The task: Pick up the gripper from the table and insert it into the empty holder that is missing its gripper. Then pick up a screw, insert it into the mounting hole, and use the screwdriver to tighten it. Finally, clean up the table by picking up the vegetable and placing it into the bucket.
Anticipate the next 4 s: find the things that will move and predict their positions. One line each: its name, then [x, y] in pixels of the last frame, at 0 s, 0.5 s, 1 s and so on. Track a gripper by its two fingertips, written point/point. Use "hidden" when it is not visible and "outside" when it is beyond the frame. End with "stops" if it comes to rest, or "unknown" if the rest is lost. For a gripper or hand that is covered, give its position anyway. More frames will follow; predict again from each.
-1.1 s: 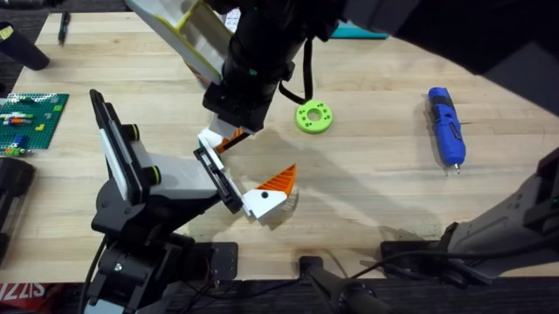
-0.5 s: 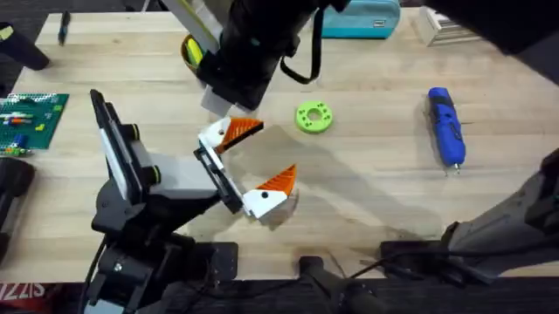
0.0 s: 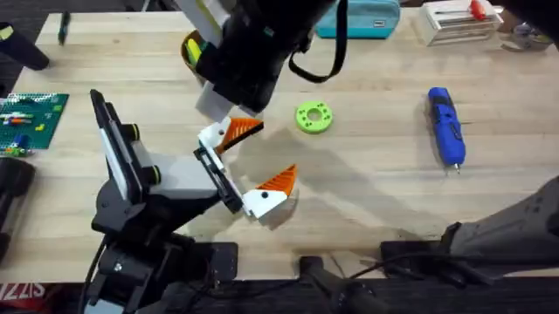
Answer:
right gripper: [208, 115]/[238, 122] [209, 120]/[236, 127] [211, 125]/[234, 132] [212, 126]/[234, 133] [214, 130]/[233, 135] [214, 130]/[233, 135] [215, 133]/[232, 138] [213, 128]/[231, 135] [210, 120]/[230, 129]

